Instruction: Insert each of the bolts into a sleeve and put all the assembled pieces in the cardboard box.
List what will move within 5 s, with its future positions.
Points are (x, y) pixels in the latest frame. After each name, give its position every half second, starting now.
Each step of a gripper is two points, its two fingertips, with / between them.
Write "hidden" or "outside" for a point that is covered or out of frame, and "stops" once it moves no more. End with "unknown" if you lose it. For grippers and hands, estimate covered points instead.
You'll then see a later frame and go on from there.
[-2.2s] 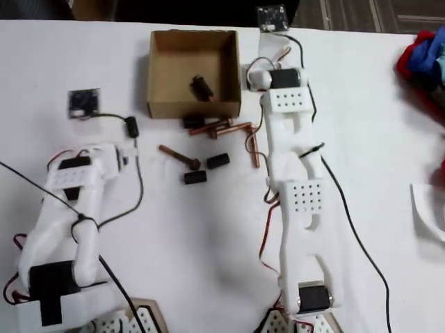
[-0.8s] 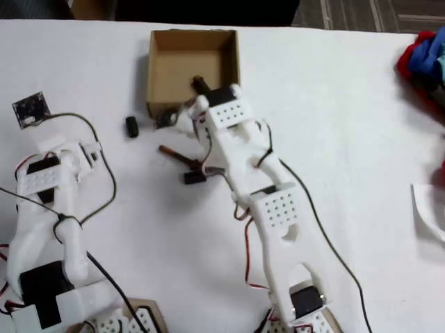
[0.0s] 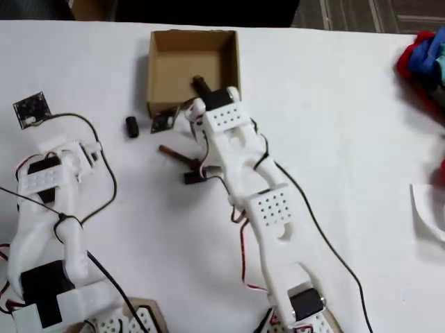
black sleeve: hidden hidden hidden (251, 121) (265, 140) (281, 162) stops
left gripper: (67, 169)/(81, 164) (67, 169)/(81, 164) (73, 167)/(87, 164) (106, 159)/(121, 160) (131, 151)/(147, 162) (151, 143)/(168, 163) (163, 137)/(173, 156) (172, 146)/(175, 171) (175, 146)/(175, 166) (187, 151)/(183, 176) (186, 151)/(184, 157)
right gripper: (218, 169)/(219, 151) (220, 167)/(217, 154) (221, 144)/(224, 134) (244, 130)/(253, 123) (262, 146)/(273, 142) (277, 167)/(289, 164) stops

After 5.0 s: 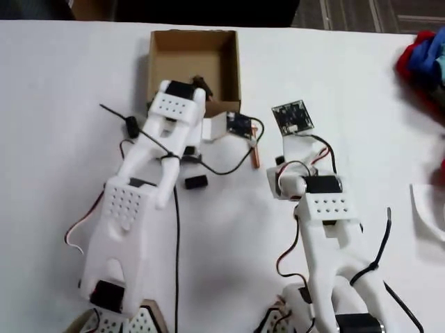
black sleeve: (281, 162) (279, 156) (277, 150) (259, 136) (240, 122) hidden hidden hidden hidden hidden hidden
dark copper bolt: (181, 151) (167, 132) (153, 113) (172, 95) (190, 78) (209, 71) (229, 72) (241, 73) (241, 74) (239, 76) (238, 77)
left gripper: (186, 151)/(184, 157) (168, 129)/(171, 134) (149, 108)/(157, 110) (167, 91)/(175, 93) (185, 74)/(193, 76) (204, 66)/(213, 68) (225, 66)/(233, 68) (237, 65)/(246, 68) (237, 66)/(245, 69) (235, 68)/(243, 71) (234, 70)/(242, 72)
right gripper: (277, 167)/(289, 164) (274, 161)/(286, 159) (270, 155)/(284, 154) (252, 140)/(265, 138) (233, 125)/(246, 123) (227, 118)/(240, 116) (229, 118)/(243, 116) stops

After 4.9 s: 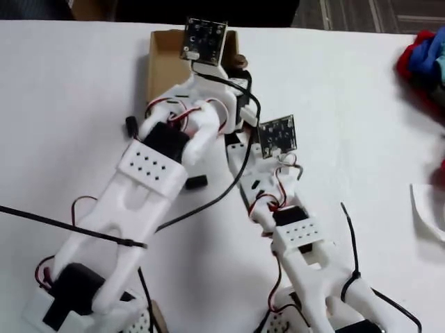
dark copper bolt: (238, 77) (238, 78) (238, 78) (238, 77) (236, 75) (235, 79) (238, 84) (242, 92) (245, 98) (245, 100) (244, 108)
left gripper: (234, 69)/(242, 72) (234, 70)/(242, 73) (234, 71)/(242, 73) (234, 70)/(242, 72) (232, 68)/(241, 71) (231, 72)/(239, 74) (234, 78)/(242, 81) (238, 85)/(247, 88) (239, 91)/(250, 94) (234, 89)/(249, 95) (203, 78)/(218, 84)

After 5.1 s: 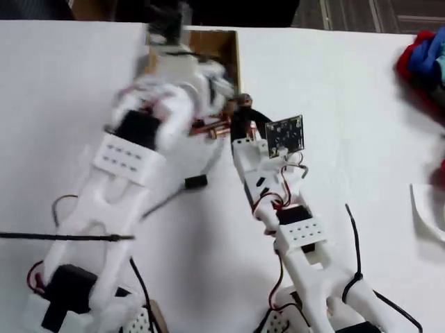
black sleeve: (244, 110) hidden (225, 50) (224, 52) (223, 57) (222, 61) (221, 63) hidden hidden hidden (217, 82)
dark copper bolt: (244, 110) hidden (226, 51) (225, 53) (224, 58) (223, 61) (221, 63) hidden hidden hidden (217, 85)
left gripper: (197, 76)/(212, 82) (111, 109)/(128, 108) (88, 134)/(104, 131) (81, 138)/(98, 136) (82, 139)/(99, 136) (82, 139)/(99, 136) (82, 139)/(99, 136) (82, 139)/(99, 136) (82, 139)/(99, 136) (82, 138)/(98, 135) (84, 142)/(100, 139)
right gripper: (238, 113)/(251, 110) (242, 90)/(255, 88) (228, 63)/(241, 61) (220, 60)/(233, 58) (219, 64)/(232, 62) (218, 68)/(230, 67) (217, 70)/(229, 69) (215, 74)/(228, 72) (212, 79)/(227, 77) (218, 79)/(234, 77) (237, 88)/(254, 85)

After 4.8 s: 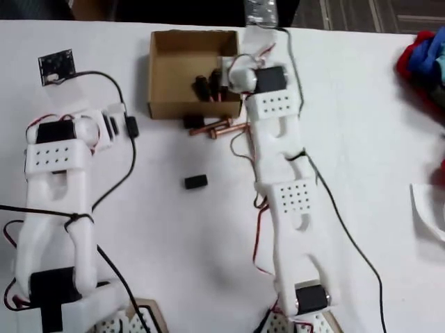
left gripper: (81, 137)/(98, 134) (87, 150)/(104, 147) (87, 151)/(104, 148) (34, 164)/(49, 157) (15, 174)/(28, 165) (14, 176)/(26, 166) (14, 176)/(26, 166) (14, 176)/(26, 166) (14, 176)/(26, 166) (14, 176)/(26, 166) (66, 168)/(80, 162)
right gripper: (227, 77)/(244, 75) (252, 104)/(268, 101) (237, 145)/(251, 137) (198, 169)/(210, 157) (188, 190)/(196, 173) (194, 188)/(198, 170) (192, 180)/(200, 164) (191, 175)/(200, 161) (193, 176)/(202, 162) (201, 176)/(206, 165) (233, 178)/(238, 171)

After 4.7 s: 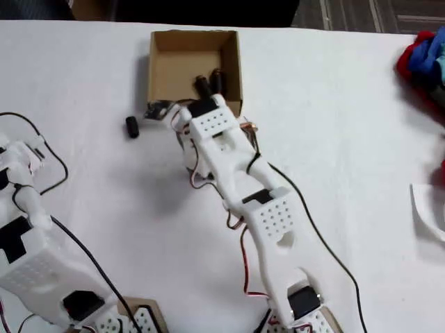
shiny copper bolt: (254, 146) (254, 146) (254, 146) (254, 146) (254, 146) (252, 149) (240, 160) (210, 184) (208, 194) stops
left gripper: (14, 176)/(26, 166) (101, 163)/(115, 159) (189, 149)/(204, 151) (224, 143)/(240, 144) (242, 139)/(258, 138) (243, 142)/(257, 142) (236, 151)/(244, 152) (206, 180)/(215, 183) (204, 183)/(219, 186) (203, 181)/(210, 182) (205, 181)/(212, 183)
right gripper: (204, 179)/(208, 168) (252, 178)/(258, 173) (299, 177)/(309, 177) (311, 176)/(322, 178) stops

